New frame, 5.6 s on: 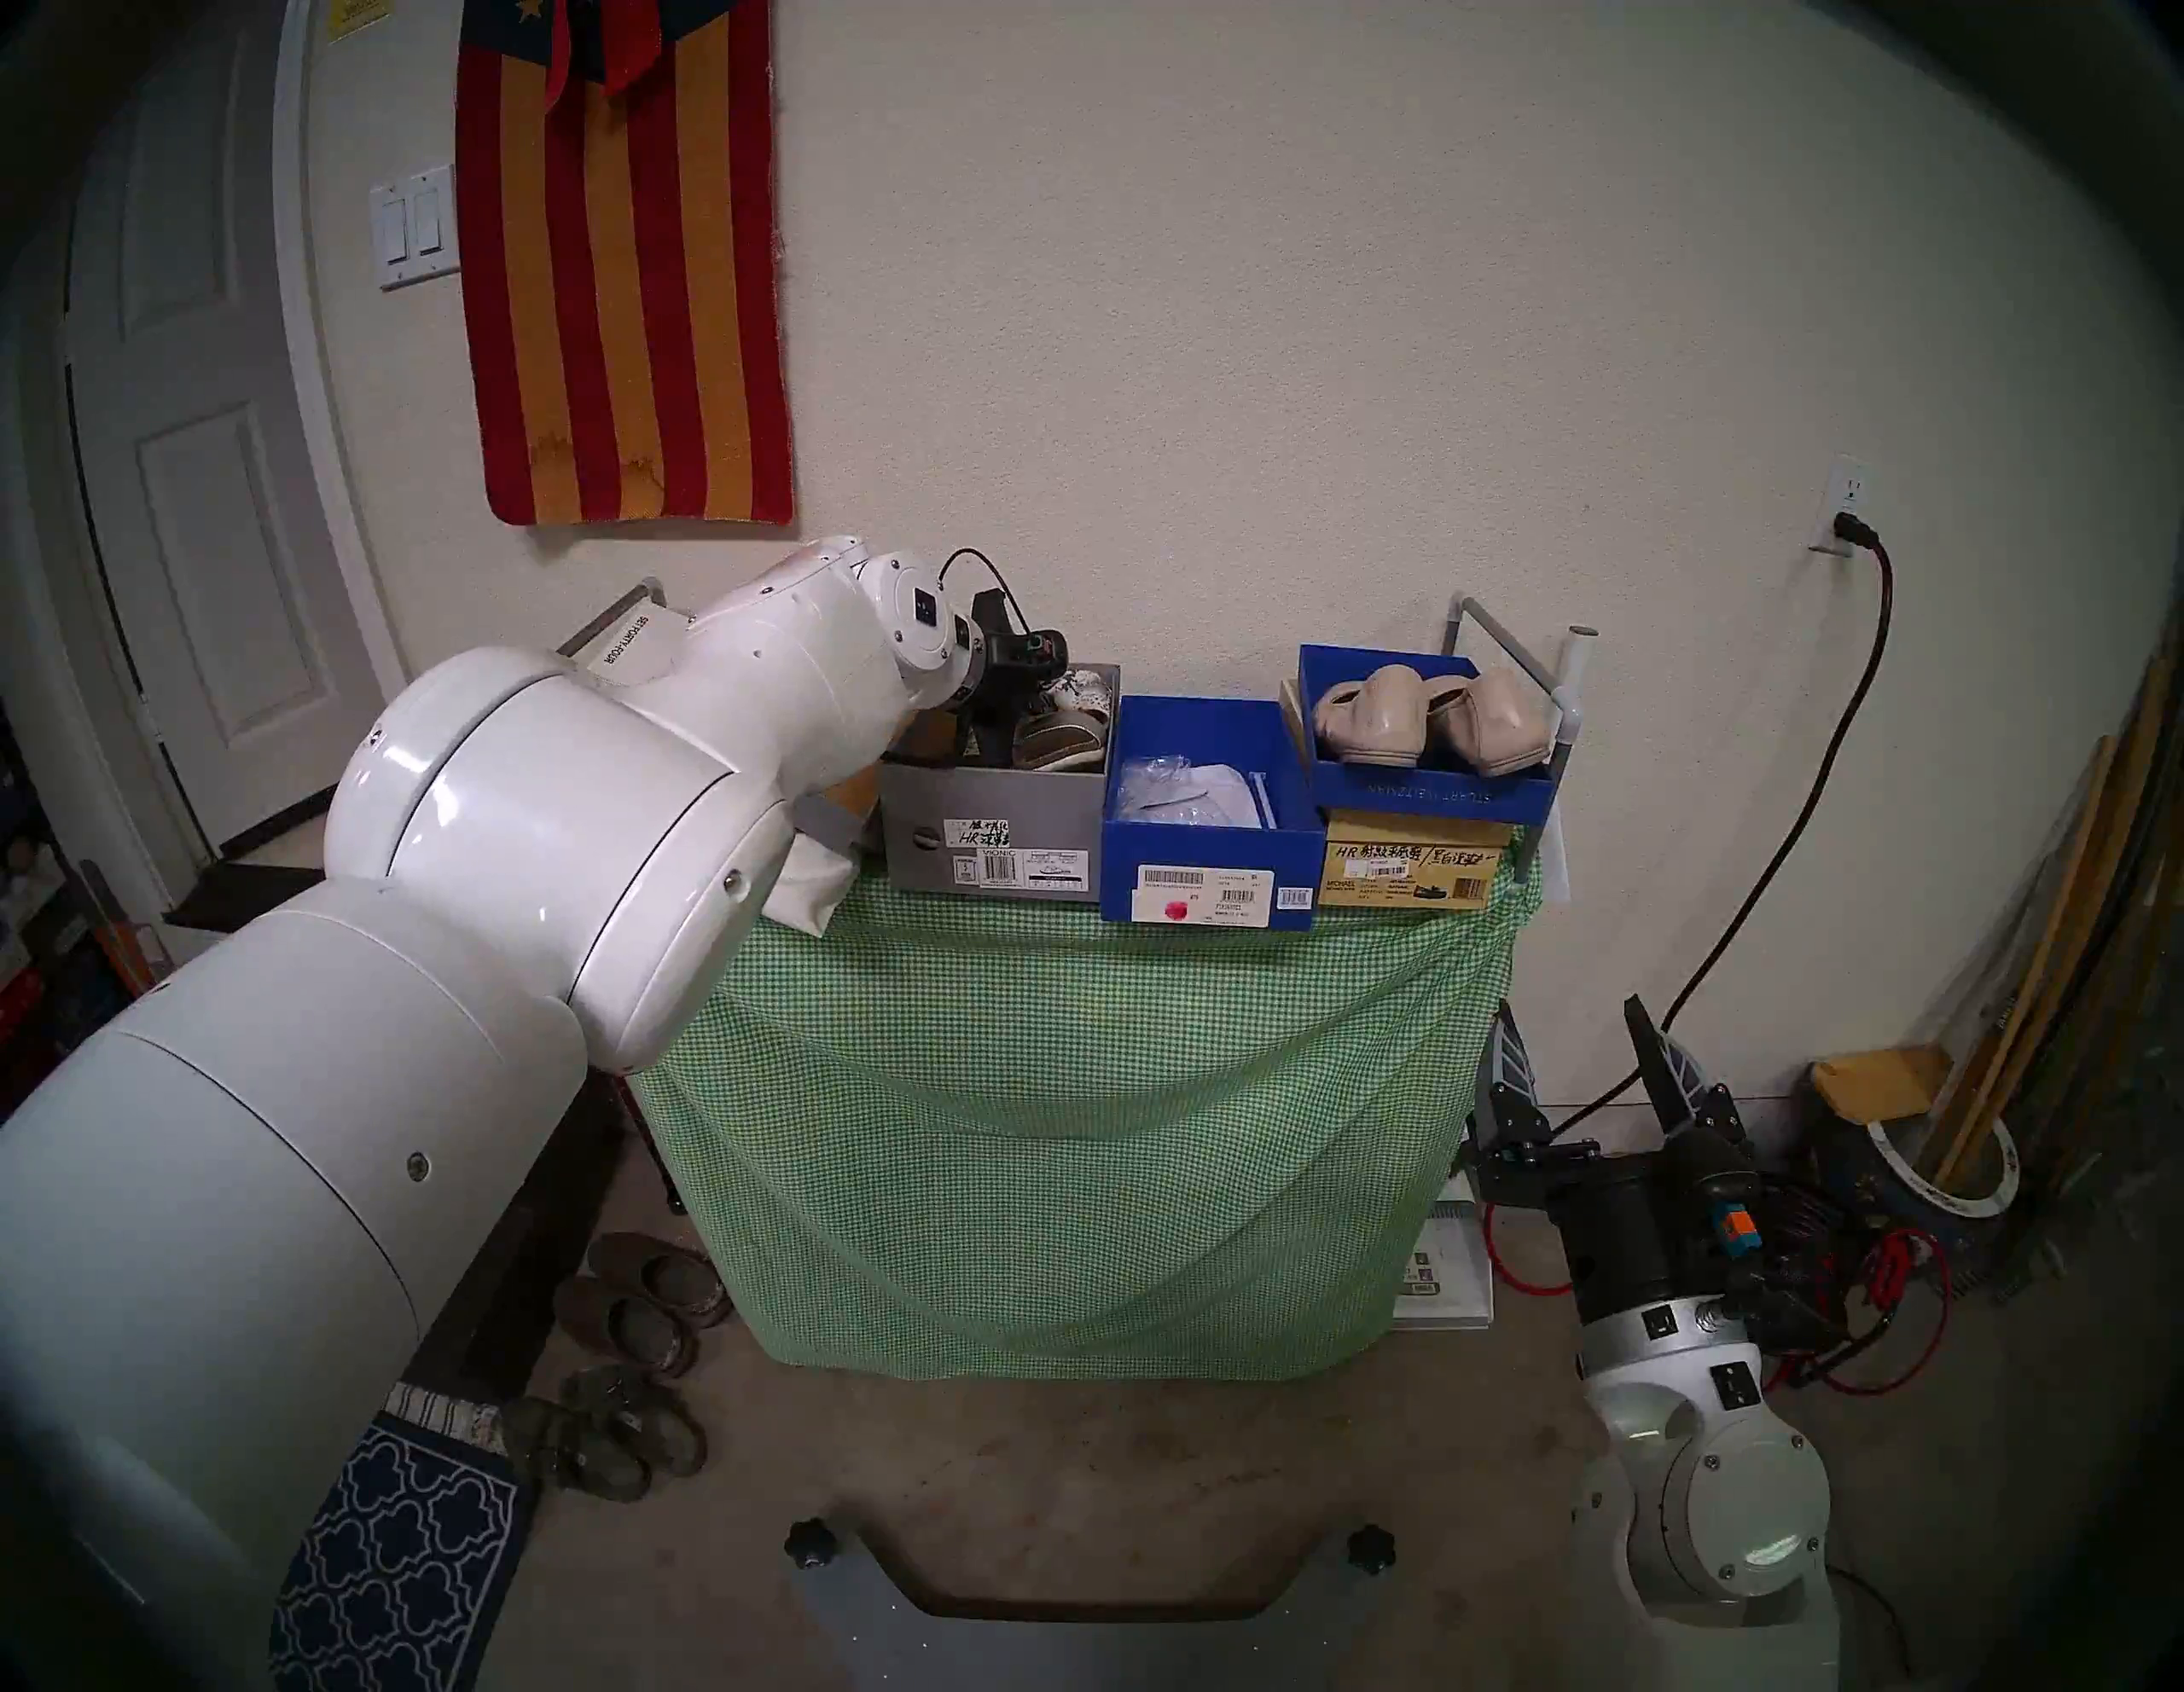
robot's left gripper: (1061, 703)/(1061, 706) (1045, 678)/(1045, 681) (1033, 702)/(1033, 705) (1039, 684)/(1029, 763) (972, 674)/(943, 749) (970, 577)/(946, 660) (905, 419)/(932, 506) (765, 346)/(831, 403) (709, 440)/(773, 486) (627, 460)/(691, 494) (686, 497)/(743, 538)

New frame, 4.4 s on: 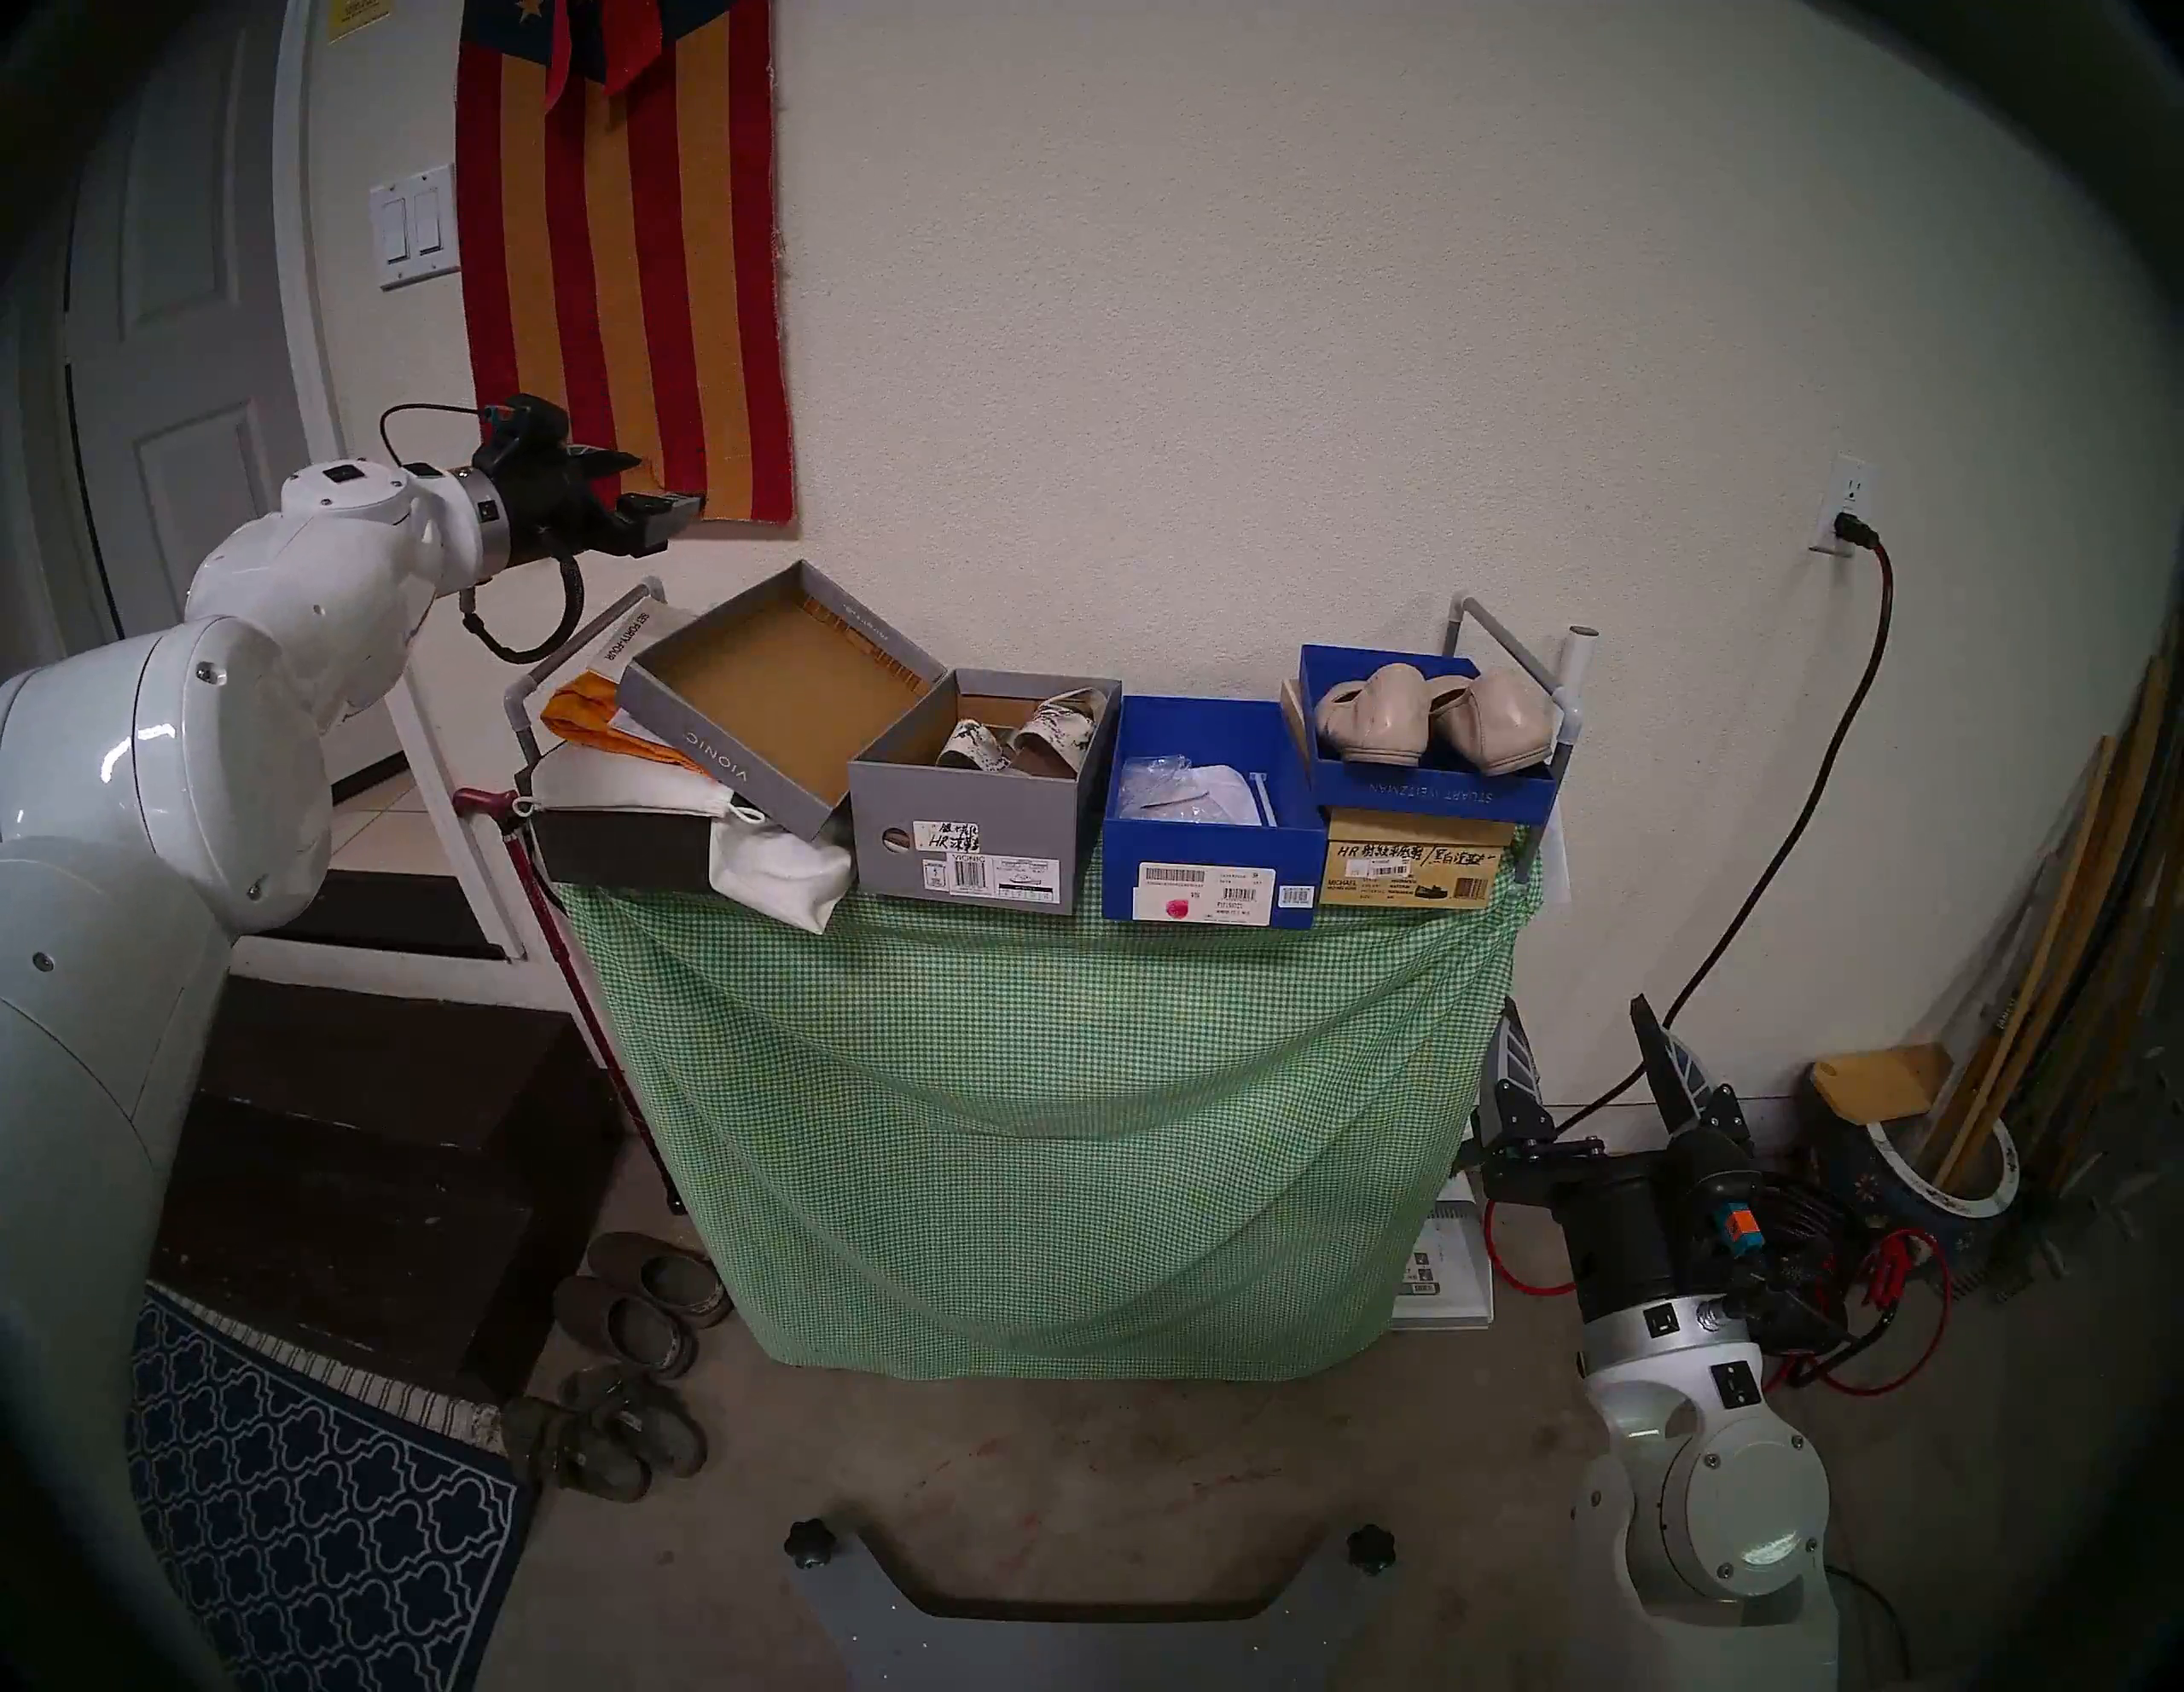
robot's left gripper: (637, 456)/(702, 494) (674, 492)/(733, 531) (696, 499)/(752, 543) (714, 510)/(768, 550) (735, 567)/(784, 607) (571, 490)/(631, 525) (537, 491)/(599, 518) (503, 542)/(567, 564) (481, 548)/(549, 568) stops
robot's right gripper: (1640, 1013)/(1512, 1008) (1639, 1013)/(1511, 1008) (1638, 1012)/(1511, 1008) (1638, 1012)/(1511, 1008) (1638, 1012)/(1511, 1008) (1639, 1012)/(1511, 1008) (1639, 1012)/(1511, 1008) (1639, 1012)/(1511, 1008) (1632, 973)/(1503, 972) (1605, 839)/(1469, 850) (1516, 762)/(1382, 786)

